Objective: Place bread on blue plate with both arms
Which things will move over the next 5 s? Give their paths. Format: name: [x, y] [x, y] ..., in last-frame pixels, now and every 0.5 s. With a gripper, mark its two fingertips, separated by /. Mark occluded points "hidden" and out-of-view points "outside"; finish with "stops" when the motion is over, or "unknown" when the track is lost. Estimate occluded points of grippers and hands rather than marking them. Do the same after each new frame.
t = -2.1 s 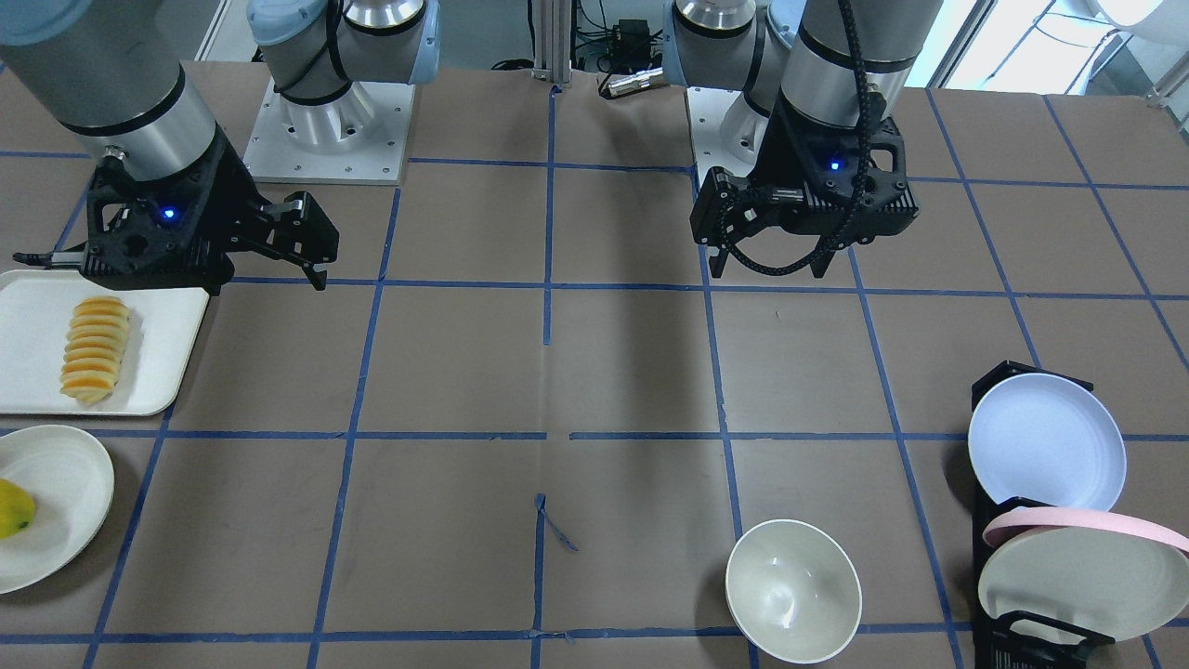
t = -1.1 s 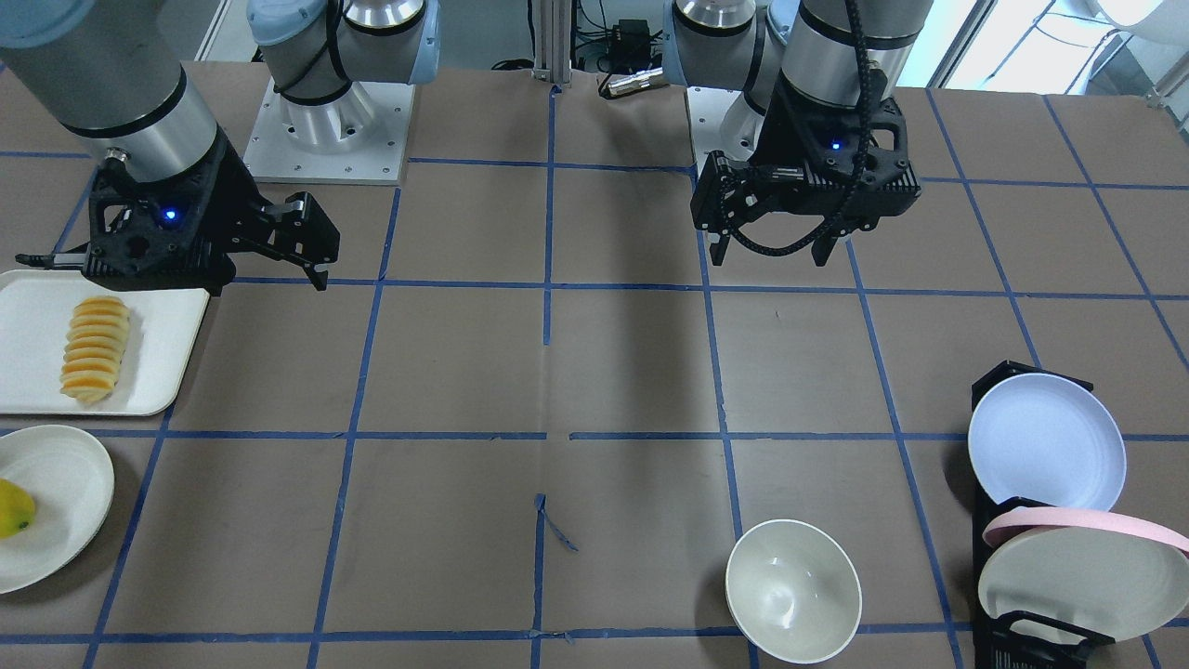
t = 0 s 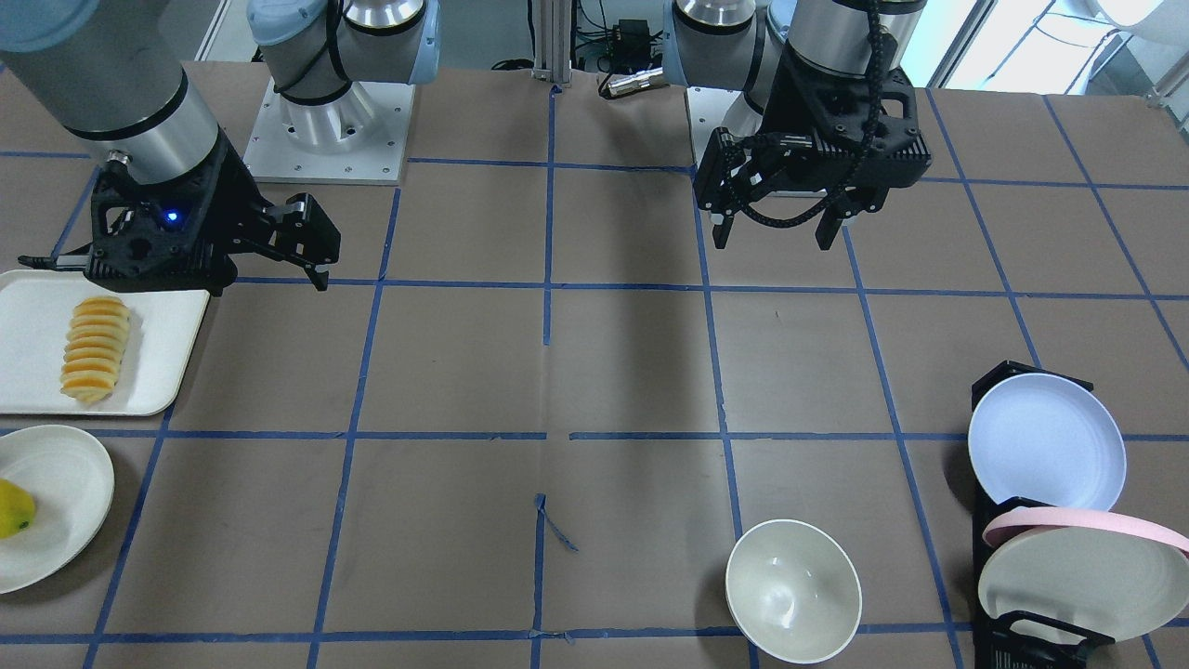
robot's left gripper: [816, 245]/[722, 243] [819, 245]/[725, 244] [819, 245]/[725, 244] [818, 245]/[724, 244] [866, 254]/[774, 259] [1058, 274]/[996, 306] [1130, 319]/[1098, 360] [1135, 382]/[1110, 417] [1101, 403]/[1086, 424] [1090, 409]/[1090, 410] [1099, 388]/[1099, 388]
robot's right gripper: [322, 283]/[227, 288] [316, 286]/[222, 290] [240, 296]/[152, 302] [141, 310]/[59, 315] [112, 320]/[35, 329] [111, 334]/[38, 347] [119, 336]/[48, 349] [129, 340]/[61, 353] [127, 344]/[71, 355] [105, 349]/[95, 351] [105, 337]/[96, 339]

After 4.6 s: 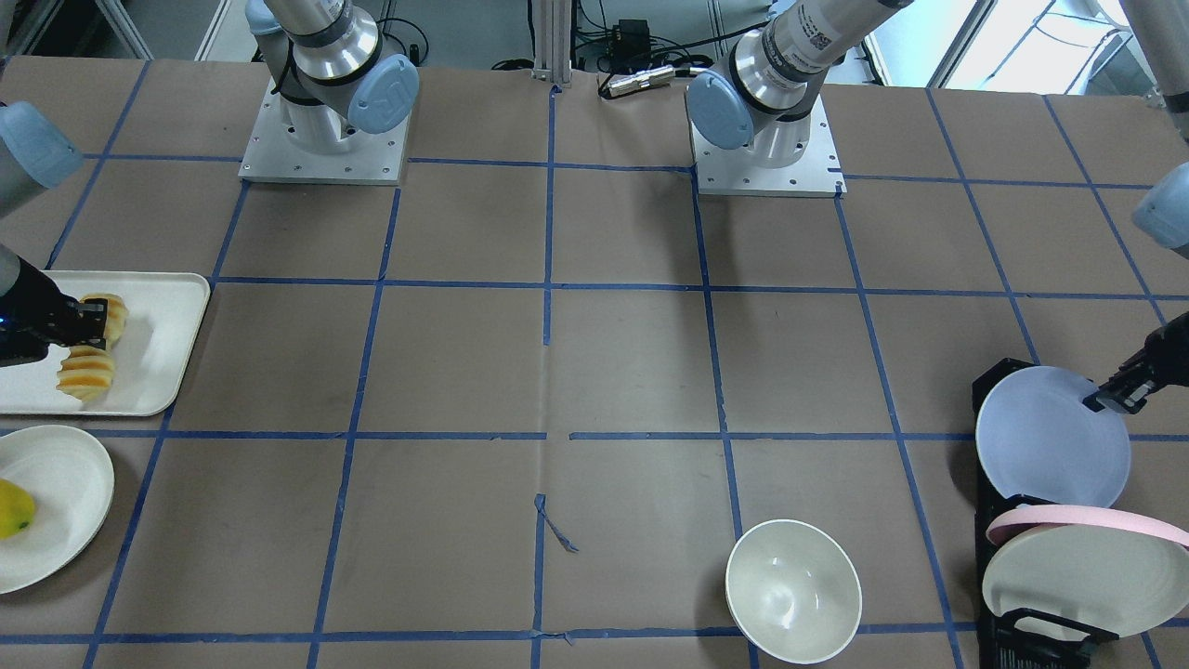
ridged yellow bread: [93, 347] [101, 337] [109, 326] [111, 321] [106, 319] [101, 318] [111, 317] [124, 317] [137, 316] [162, 321] [191, 328]
blue plate: [1053, 440] [1053, 441] [1052, 442] [1052, 440] [1052, 437] [1052, 434] [997, 417] [930, 397] [858, 381] [712, 415] [583, 444]
robot's left gripper: [1091, 404]/[1091, 404] [1103, 379]/[1103, 379] [1112, 377]/[1112, 377] [1112, 401]/[1103, 414] [1091, 413]/[1091, 413] [1103, 401]/[1103, 401] [1082, 370]/[1082, 370] [1030, 351]/[1030, 351] [920, 350]/[920, 350] [751, 402]/[751, 402] [649, 429]/[649, 429]
robot's right gripper: [103, 346]/[93, 348] [107, 336]/[98, 337] [124, 327]/[115, 327] [116, 318]/[107, 318] [111, 317]/[102, 317] [111, 318]/[102, 319] [110, 318]/[101, 319] [128, 321]/[119, 322] [148, 316]/[138, 317] [167, 318]/[157, 318] [204, 330]/[195, 330]

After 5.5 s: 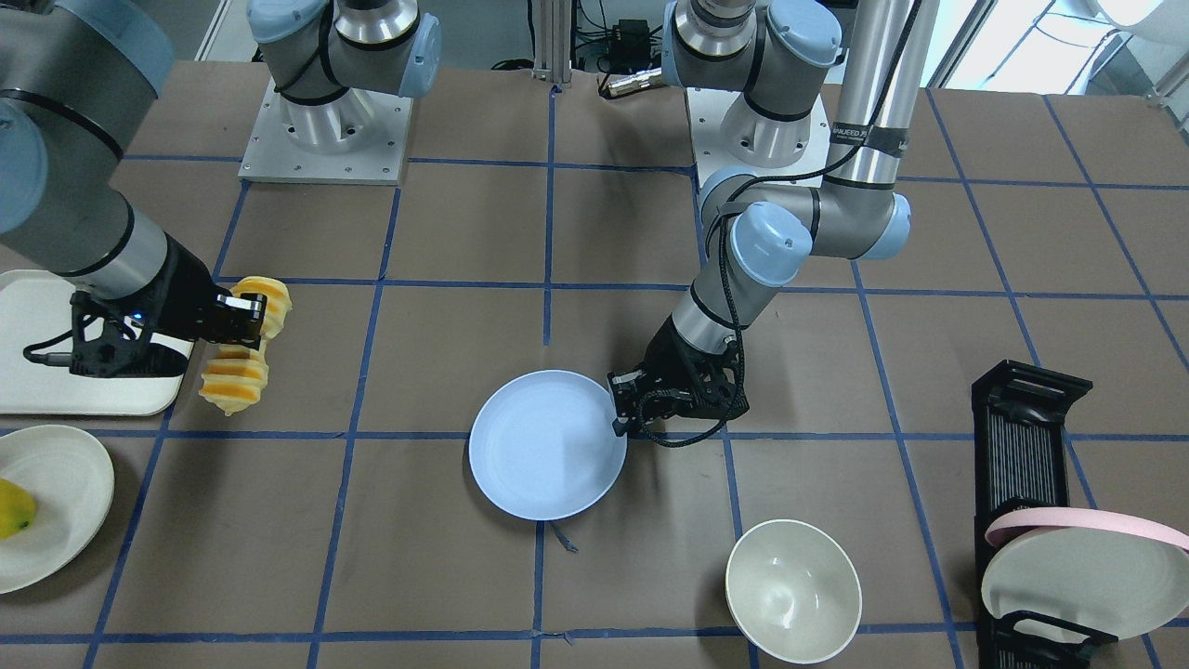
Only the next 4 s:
ridged yellow bread: [247, 346] [331, 374] [414, 401] [486, 424] [519, 430] stops
robot's left gripper: [623, 432]/[618, 431] [658, 423]/[609, 422] [725, 360]/[652, 361] [790, 285]/[702, 281] [802, 263]/[711, 257] stops
robot's right gripper: [257, 345]/[248, 345] [350, 366]/[341, 366] [418, 396]/[409, 396] [493, 422]/[485, 422] [528, 426]/[519, 426] [560, 427]/[498, 426] [553, 434]/[483, 432] [429, 415]/[351, 416] [341, 301]/[248, 302]

